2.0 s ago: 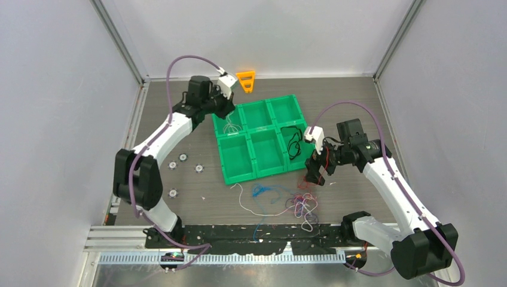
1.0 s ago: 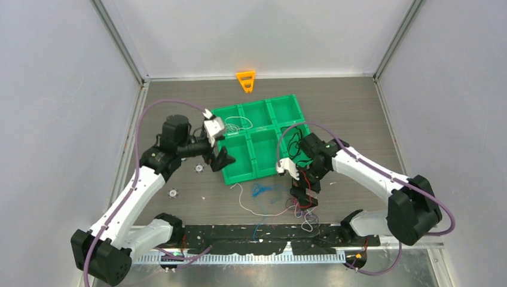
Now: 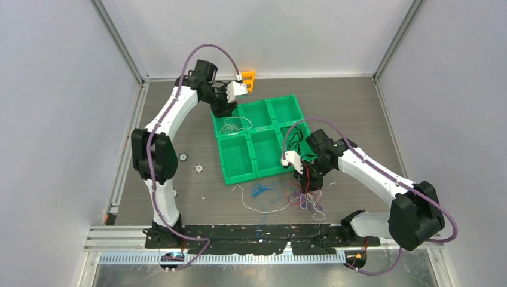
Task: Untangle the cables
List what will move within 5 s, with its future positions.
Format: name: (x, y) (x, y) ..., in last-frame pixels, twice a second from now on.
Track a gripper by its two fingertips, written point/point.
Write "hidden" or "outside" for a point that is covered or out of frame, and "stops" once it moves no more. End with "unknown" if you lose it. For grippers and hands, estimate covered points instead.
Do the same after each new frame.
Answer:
long white cable: (288, 204) (289, 204) (289, 204) (289, 204) (290, 203) (290, 203) (292, 203) (295, 200) (284, 197) stops
blue cable: (267, 198) (267, 198) (267, 198) (267, 198) (268, 199) (268, 199) (269, 198) (274, 187) (277, 167) (278, 153) (282, 150)
red cable: (302, 194) (302, 194) (302, 193) (303, 192) (305, 192) (307, 191) (310, 190) (312, 189) (300, 185) (292, 185) (294, 183)
purple cable: (307, 202) (308, 201) (309, 201) (309, 200) (310, 200) (310, 199) (310, 198) (310, 196) (289, 193) (283, 190) (284, 190)
thin blue cable: (301, 200) (302, 198) (302, 198) (303, 197) (305, 197) (306, 197) (307, 197) (306, 195) (288, 193) (284, 186) (284, 186)
robot's left gripper: (230, 105)/(232, 115) (236, 113)/(236, 122) (230, 122)/(230, 123) (223, 115)/(223, 123) (229, 107)/(235, 129) (253, 177)/(250, 195) (262, 193)/(258, 204) (263, 197)/(263, 197) (272, 148)/(272, 149) (275, 133)/(276, 134) (279, 132)/(279, 132)
robot's right gripper: (303, 191)/(303, 191) (304, 191)/(304, 191) (305, 190)/(305, 189) (306, 190)/(306, 189) (299, 181)/(299, 180) (304, 184)/(304, 183) (309, 189)/(309, 188) (312, 186)/(313, 183) (304, 165)/(313, 143) (288, 174)/(297, 155) (278, 161)/(285, 141)

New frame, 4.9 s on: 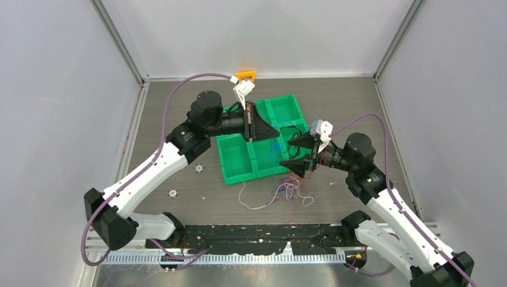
blue cable: (280, 149) (292, 156) (305, 163) (311, 153) (307, 144) (302, 145) (285, 124) (263, 88) (264, 79) (258, 87) (257, 105)
red cable: (294, 183) (296, 183) (298, 182) (299, 181) (306, 179) (309, 181) (308, 183) stops
thin blue cable: (284, 186) (284, 187) (284, 188) (286, 188) (290, 189) (295, 191) (300, 190) (305, 189) stops
robot's left gripper: (279, 132)/(279, 132) (276, 130)/(276, 131) (230, 123)/(231, 123) (238, 143)/(248, 158) (262, 131)/(269, 152) (295, 125)/(296, 157) (283, 132)/(283, 133) (263, 98)/(264, 99) (269, 96)/(270, 96) (260, 103)/(260, 103) (255, 115)/(255, 115)
robot's right gripper: (280, 161)/(287, 142) (279, 147)/(280, 146) (318, 149)/(319, 148) (320, 148)/(321, 147) (323, 121)/(324, 120) (310, 139)/(310, 139) (304, 151)/(313, 129) (290, 154)/(299, 138) (304, 145)/(312, 137) (306, 148)/(314, 140) (305, 149)/(314, 141)

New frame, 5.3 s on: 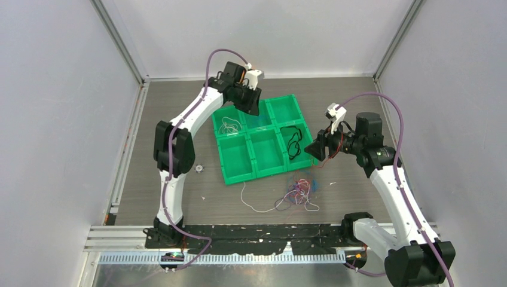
long white cable: (283, 199) (283, 199) (283, 199) (283, 199) (283, 199) (281, 196) (275, 185) (273, 185) (271, 191) (270, 189) (267, 188)
red cable: (305, 185) (305, 185) (305, 186) (305, 186) (305, 186) (302, 178) (290, 148) (282, 149) (276, 152) (261, 134) (234, 117)
purple cable: (292, 197) (292, 197) (292, 197) (292, 197) (292, 197) (289, 195) (278, 183) (274, 182) (273, 186) (271, 180) (268, 169)
thin blue cable: (305, 189) (305, 189) (305, 189) (305, 189) (305, 189) (306, 189) (306, 187) (303, 187) (304, 190) (301, 187) (294, 182)
robot's left gripper: (253, 111)/(259, 114) (241, 114)/(252, 127) (268, 176)/(269, 196) (297, 168)/(294, 185) (305, 167)/(299, 181) (297, 162)/(297, 163) (279, 123)/(279, 123) (272, 131)/(272, 132) (268, 137)/(268, 138) (251, 105)/(252, 105) (219, 81)/(220, 82)
robot's right gripper: (305, 149)/(314, 141) (313, 162)/(317, 154) (319, 179)/(319, 178) (314, 164)/(314, 163) (314, 165)/(315, 164) (315, 166)/(317, 163) (329, 181)/(340, 166) (330, 159)/(344, 142) (283, 178)/(288, 156) (263, 175)/(263, 173) (270, 186)/(271, 179)

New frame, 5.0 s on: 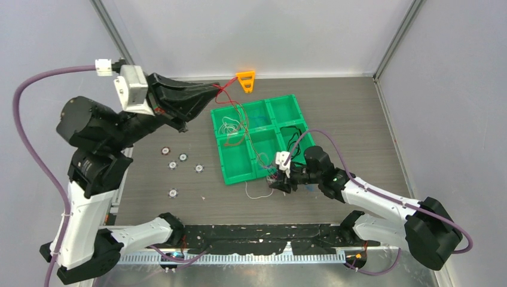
long white cable: (267, 188) (273, 191) (281, 195) stops
red cable: (236, 120) (215, 110) (225, 116) (250, 118) (263, 108) (283, 93) (284, 106) (285, 110) stops
purple cable: (269, 169) (271, 178) (277, 186) stops
robot's left gripper: (223, 84)/(223, 85) (186, 54)/(187, 55) (222, 77)/(222, 77) (237, 106)/(238, 106) (260, 70)/(261, 70) (279, 77)/(280, 77) (282, 98)/(283, 98) (281, 106)/(284, 108) (273, 82)/(291, 96) (231, 123)/(248, 143) (229, 155)/(236, 178)
robot's right gripper: (269, 186)/(270, 178) (278, 184)/(278, 182) (285, 190)/(285, 163) (293, 169)/(302, 149) (305, 141)/(320, 127) (316, 128)/(332, 121) (315, 126)/(330, 120) (315, 126)/(330, 119) (316, 139)/(329, 128) (298, 204)/(298, 184) (287, 188)/(287, 187)

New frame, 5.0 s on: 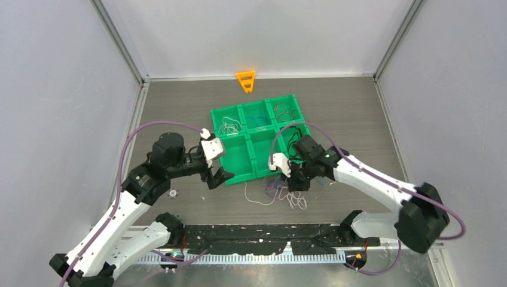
long white cable: (283, 197) (273, 199) (276, 197) (275, 193) (275, 193) (275, 193) (275, 193) (271, 173) (272, 154) (251, 125) (226, 93)
purple cable: (277, 187) (268, 179) (273, 183) (274, 180) (274, 181) (274, 182) (274, 185) (268, 193) (265, 192) stops
thin blue cable: (293, 182) (267, 184) (272, 188) (272, 185) (272, 187) (272, 188) (271, 189) (267, 193) (267, 193) (265, 190) (264, 188)
robot's left gripper: (226, 151)/(235, 175) (250, 178)/(250, 194) (253, 178)/(253, 193) (254, 180)/(256, 190) (267, 167)/(268, 175) (273, 169)/(274, 175) (272, 174)/(272, 174) (266, 141)/(266, 142) (267, 124)/(268, 125) (234, 71)/(234, 72) (180, 17)/(181, 17)
robot's right gripper: (289, 190)/(289, 189) (282, 181)/(282, 180) (285, 180)/(285, 179) (284, 175)/(284, 174) (284, 177)/(284, 176) (284, 177)/(284, 177) (282, 178)/(282, 175) (282, 189)/(286, 170) (270, 181)/(274, 155) (270, 190)/(271, 184) (270, 188)/(271, 182)

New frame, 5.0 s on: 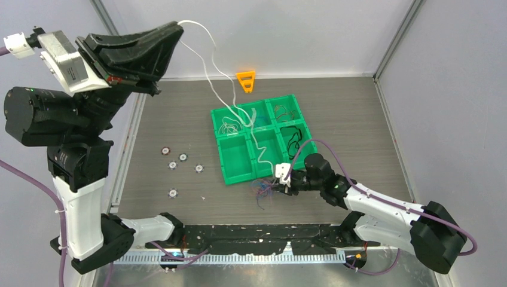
long white cable: (227, 94) (214, 90) (211, 93) (216, 94) (217, 96) (227, 118) (223, 114) (224, 112) (225, 106) (226, 112) (227, 118)
purple cable: (264, 192) (258, 194) (251, 195) (247, 195) stops
thin blue cable: (265, 188) (260, 189) (256, 189) (253, 189) stops
robot's left gripper: (183, 22)/(184, 23) outside outside outside (164, 10)/(165, 11) (197, 71)/(198, 72) (207, 85)/(208, 85) (218, 91)/(218, 91) (206, 90)/(206, 91) (210, 109)/(211, 109) (216, 113)/(216, 114)
robot's right gripper: (270, 188)/(271, 182) (271, 186)/(271, 184) (270, 189)/(272, 166) (238, 157)/(244, 134) (228, 141)/(229, 140) (248, 111)/(249, 110) (229, 101)/(230, 101) (221, 90)/(221, 89) (228, 74)/(228, 73) (226, 86)/(227, 86) (226, 96)/(227, 95)

